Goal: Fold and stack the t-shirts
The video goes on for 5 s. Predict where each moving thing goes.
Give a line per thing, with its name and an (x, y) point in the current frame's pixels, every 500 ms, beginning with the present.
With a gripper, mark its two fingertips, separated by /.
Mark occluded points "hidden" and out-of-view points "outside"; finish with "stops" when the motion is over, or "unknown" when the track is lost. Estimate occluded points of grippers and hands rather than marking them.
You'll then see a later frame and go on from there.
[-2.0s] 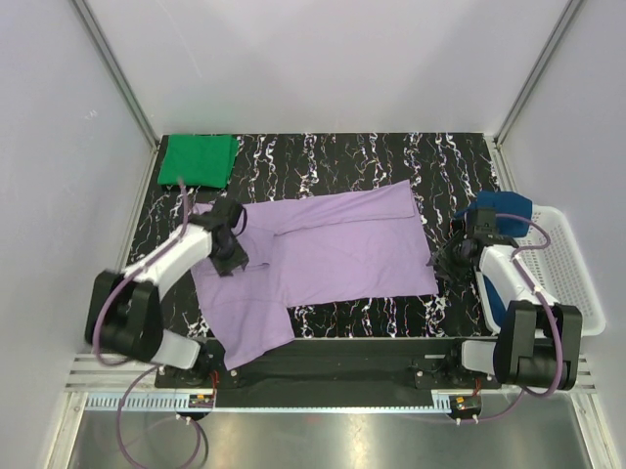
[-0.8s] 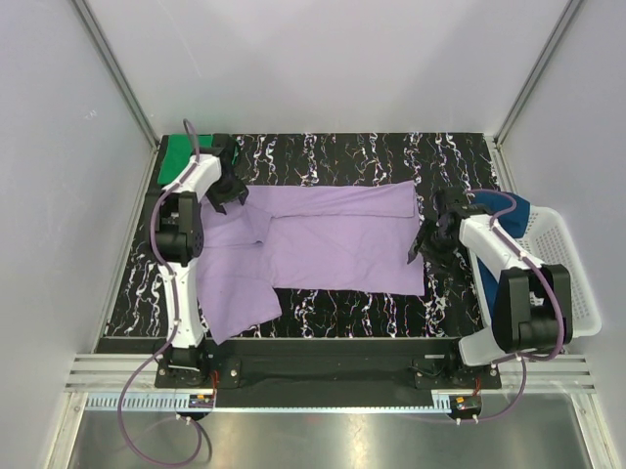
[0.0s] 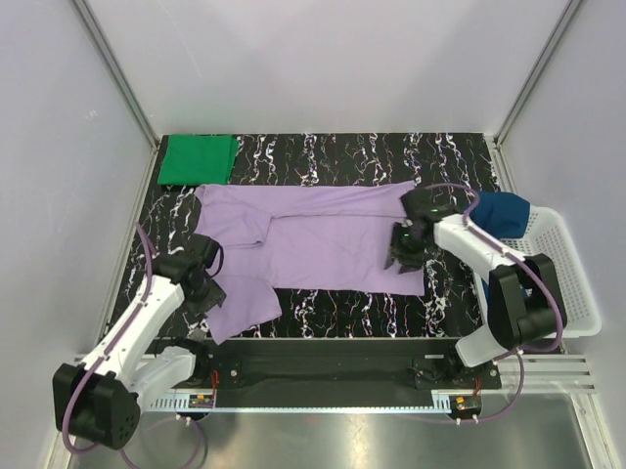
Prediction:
robot's left gripper: (206, 314)/(217, 305) (206, 325)/(216, 315) (220, 318)/(225, 313) (223, 273)/(232, 265) (199, 294)/(207, 286) (205, 300)/(212, 291) (212, 298)/(218, 288) (209, 296)/(215, 284) (213, 295)/(220, 282) (219, 288)/(219, 288) (202, 286)/(202, 286)
robot's right gripper: (386, 267)/(399, 271) (302, 276)/(314, 275) (316, 280)/(329, 279) (331, 274)/(344, 274) (329, 274)/(342, 274) (332, 280)/(344, 280) (331, 280)/(344, 280) (331, 281)/(343, 281) (331, 280)/(342, 280) (331, 282)/(342, 282) (367, 272)/(379, 277)

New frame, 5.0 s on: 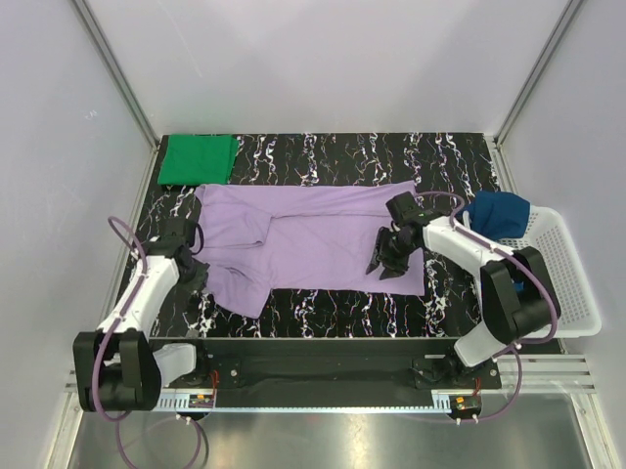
purple t-shirt: (303, 241) (303, 241) (303, 241) (303, 241) (302, 241) (302, 241) (301, 242) (302, 238) (303, 232) (304, 227) (304, 225)
robot's left gripper: (202, 286)/(202, 286) (199, 290)/(199, 290) (196, 292)/(196, 292) (192, 289)/(192, 289) (192, 288)/(192, 288) (189, 288)/(189, 288) (181, 293)/(181, 293) (183, 254)/(183, 254) (203, 212)/(203, 212) (205, 197)/(205, 197) (206, 189)/(206, 189)
robot's right gripper: (367, 272)/(379, 277) (409, 283)/(421, 292) (416, 280)/(425, 287) (416, 284)/(426, 292) (417, 291)/(428, 299) (419, 293)/(421, 295) (418, 294)/(418, 294) (412, 269)/(412, 269) (410, 248)/(410, 248) (411, 234)/(411, 234) (411, 231)/(411, 231)

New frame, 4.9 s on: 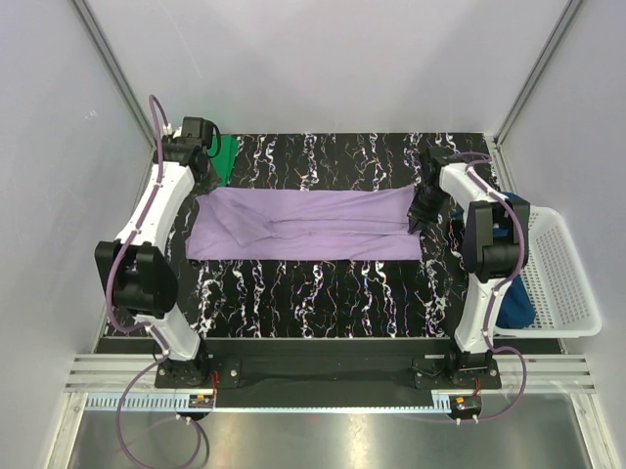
robot's left gripper: (206, 191)/(206, 191) (207, 188)/(207, 188) (208, 185)/(208, 185) (205, 184)/(205, 184) (204, 179)/(204, 179) (196, 181)/(201, 179) (200, 206)/(206, 203) (203, 251)/(207, 248) (194, 270)/(199, 266) (240, 231)/(247, 224) (243, 238)/(249, 231)
robot's right gripper: (412, 232)/(412, 232) (410, 228)/(410, 228) (409, 227)/(409, 227) (409, 229)/(409, 229) (409, 228)/(409, 228) (405, 217)/(416, 222) (401, 224)/(417, 228) (392, 234)/(406, 237) (395, 255)/(409, 260) (394, 233)/(411, 238) (397, 240)/(413, 246)

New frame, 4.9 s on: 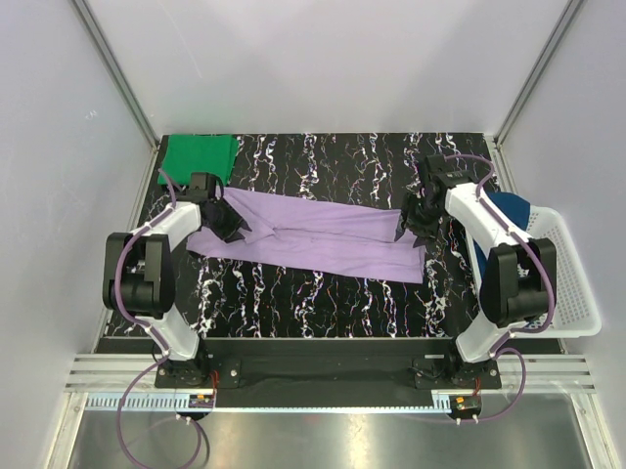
robot's left gripper: (244, 236)/(250, 230) (244, 245)/(251, 238) (246, 241)/(248, 239) (263, 212)/(264, 212) (262, 199)/(272, 192) (235, 213)/(235, 213) (240, 207)/(241, 207) (251, 179)/(253, 177) (259, 222)/(266, 219) (267, 213)/(274, 210) (252, 199)/(263, 194)
robot's right gripper: (396, 239)/(413, 245) (397, 242)/(413, 247) (397, 242)/(413, 248) (397, 243)/(414, 248) (397, 245)/(414, 251) (398, 246)/(414, 252) (398, 248)/(415, 253) (399, 250)/(416, 255) (391, 232)/(408, 237) (384, 222)/(400, 226) (326, 188)/(340, 196)

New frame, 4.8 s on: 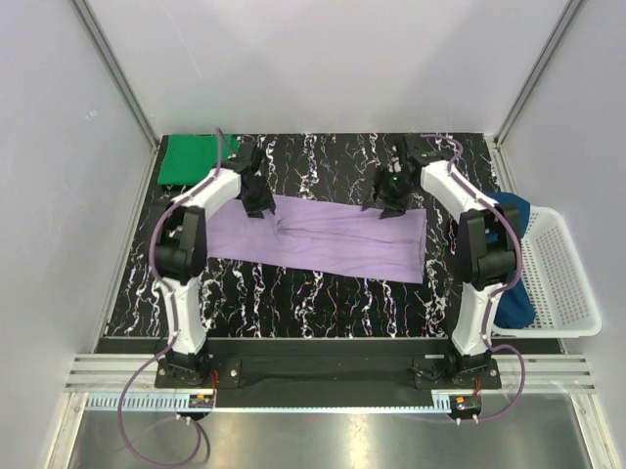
purple t-shirt: (304, 235) (304, 235) (304, 235) (304, 235) (304, 235) (304, 235) (305, 235) (308, 236) (315, 238) (327, 245) (338, 251)
robot's left gripper: (263, 216)/(272, 212) (237, 208)/(246, 204) (228, 223)/(237, 218) (228, 230)/(236, 225) (228, 235)/(236, 231) (227, 230)/(236, 224) (232, 237)/(255, 217) (246, 231)/(261, 208) (251, 244)/(262, 222) (264, 233)/(279, 214) (287, 224)/(307, 212)
robot's right gripper: (362, 210)/(378, 217) (282, 194)/(293, 202) (273, 215)/(283, 222) (274, 215)/(280, 220) (274, 195)/(275, 196) (300, 218)/(311, 220) (338, 230)/(365, 220) (335, 233)/(352, 218) (345, 240)/(362, 226) (345, 261)/(367, 248) (336, 284)/(363, 279)

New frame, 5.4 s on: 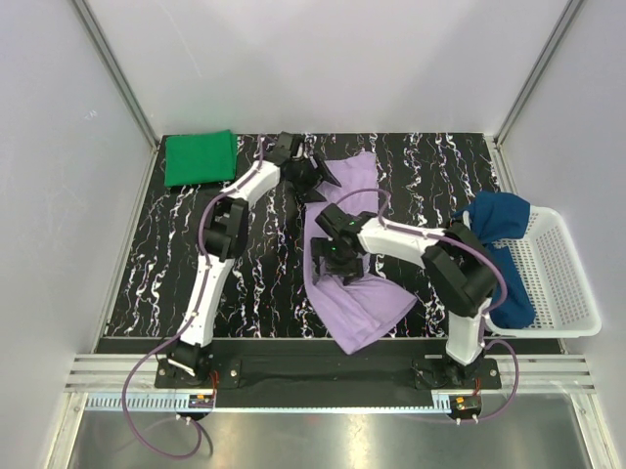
purple t-shirt: (347, 255) (326, 244) (326, 244) (326, 242) (328, 231) stops
robot's left gripper: (324, 200)/(338, 186) (304, 181)/(312, 165) (290, 164)/(306, 150) (252, 230)/(273, 219) (253, 278)/(277, 270) (276, 292)/(295, 287) (283, 303)/(301, 297) (289, 314)/(305, 307) (293, 317)/(307, 310) (294, 316)/(294, 316) (290, 321)/(290, 321)
robot's right gripper: (316, 283)/(343, 283) (301, 269)/(328, 273) (328, 193)/(356, 199) (326, 206)/(351, 206) (326, 186)/(349, 186) (347, 186)/(375, 186) (371, 280)/(390, 284) (369, 298)/(388, 304) (365, 302)/(383, 310) (367, 308)/(369, 310) (371, 318)/(371, 318)

